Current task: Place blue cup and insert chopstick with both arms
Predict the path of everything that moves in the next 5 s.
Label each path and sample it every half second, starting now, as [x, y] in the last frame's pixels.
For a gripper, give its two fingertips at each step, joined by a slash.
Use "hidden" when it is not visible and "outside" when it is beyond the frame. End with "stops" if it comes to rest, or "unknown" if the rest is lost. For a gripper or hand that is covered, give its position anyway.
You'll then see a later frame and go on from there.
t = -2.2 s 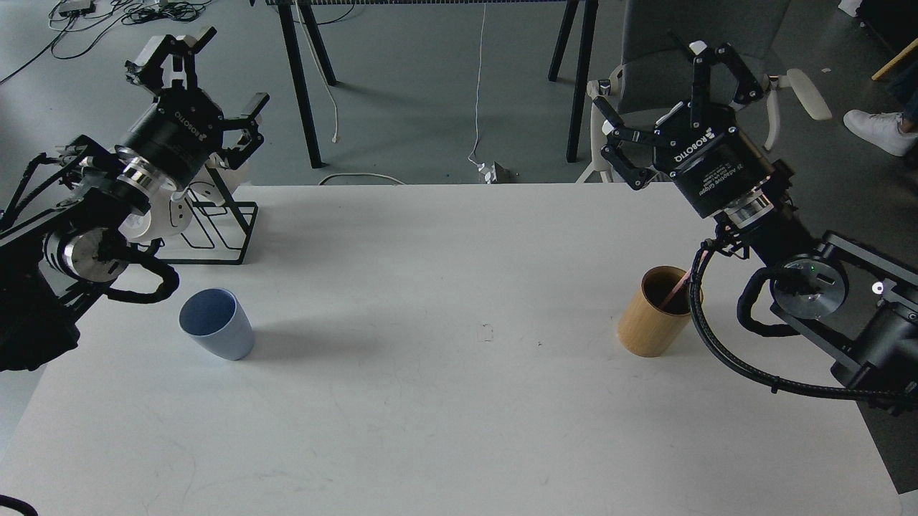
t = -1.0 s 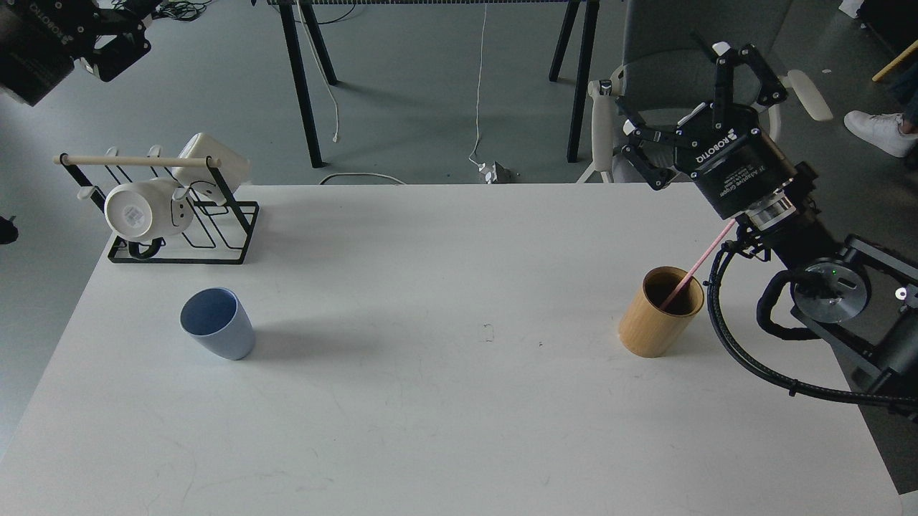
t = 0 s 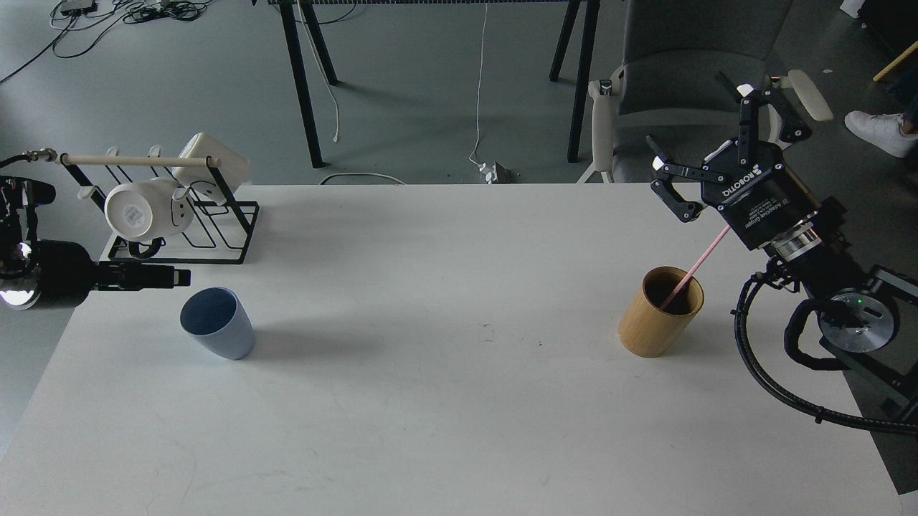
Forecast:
blue cup: [217, 324] [217, 324] [217, 324] [218, 323] [230, 314] [339, 300] [456, 288] [460, 293] [461, 296] [462, 301] [462, 305]
robot's left gripper: [174, 275]/[124, 276] [196, 304]/[149, 301] [209, 314]/[172, 312] [197, 309]/[192, 309] [201, 305]/[200, 305] [356, 253]/[355, 253] [443, 265]/[442, 264] [459, 270]/[458, 269] [449, 274]/[446, 270] [452, 285]/[446, 279] [459, 289]/[431, 265]
robot's right gripper: [713, 76]/[649, 132] [717, 82]/[654, 138] [717, 95]/[654, 150] [716, 99]/[654, 153] [717, 101]/[655, 155] [768, 75]/[700, 129] [778, 87]/[711, 140] [781, 89]/[714, 142] stops

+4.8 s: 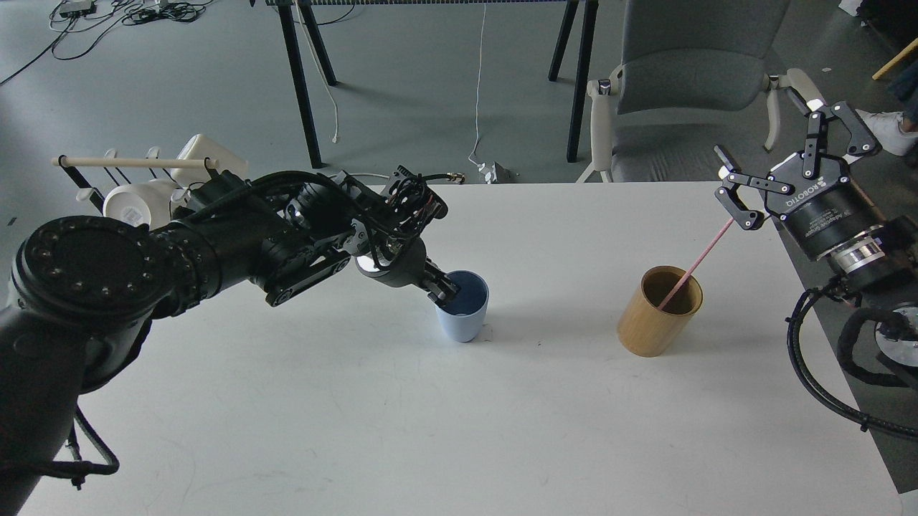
pink chopstick: [687, 274] [687, 274] [687, 274] [687, 274] [687, 274] [684, 272] [686, 266] [752, 200] [667, 80] [517, 154] [490, 214]
robot's left gripper: [454, 295]/[438, 278] [461, 241]/[420, 231] [354, 43]/[360, 98] outside/[277, 31] outside/[280, 51] [238, 7]/[278, 67] [234, 12]/[274, 71] [236, 25]/[276, 82] [214, 63]/[251, 116] [205, 94]/[240, 145] [210, 110]/[244, 160]
robot's right gripper: [786, 91]/[719, 143] [813, 46]/[742, 106] outside/[879, 30] [751, 165]/[778, 185] [699, 214]/[718, 225] [691, 236]/[698, 239] [699, 234]/[700, 235] [773, 174]/[773, 174] [719, 16]/[719, 16] [513, 114]/[513, 114] [486, 173]/[487, 172]

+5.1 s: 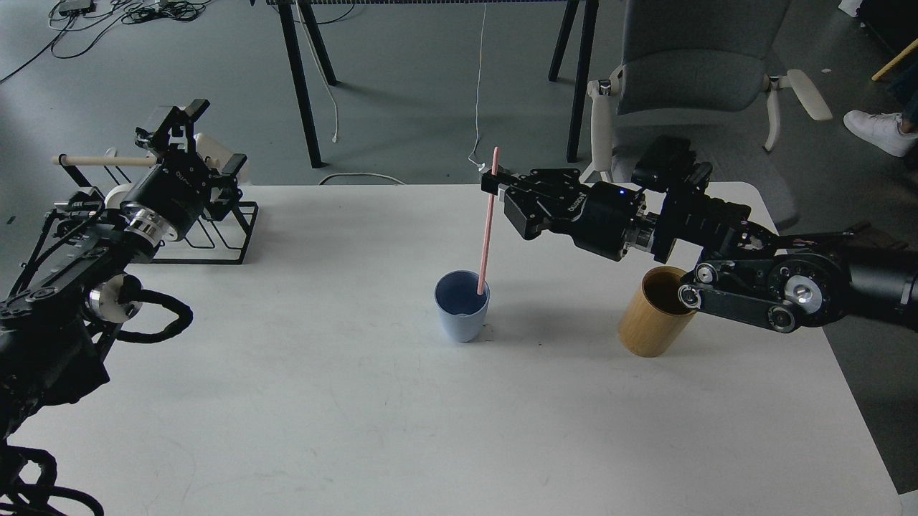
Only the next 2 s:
pink chopstick: [488, 221] [476, 244] [459, 265] [455, 267] [451, 269]
robot's left gripper: [210, 110]/[244, 160] [211, 116]/[244, 166] [210, 120]/[243, 169] [216, 61]/[256, 114] [211, 48]/[252, 102]
robot's right gripper: [486, 178]/[487, 177] [470, 205]/[477, 200] [450, 185]/[486, 167] [610, 16]/[597, 75] [628, 52]/[573, 123]

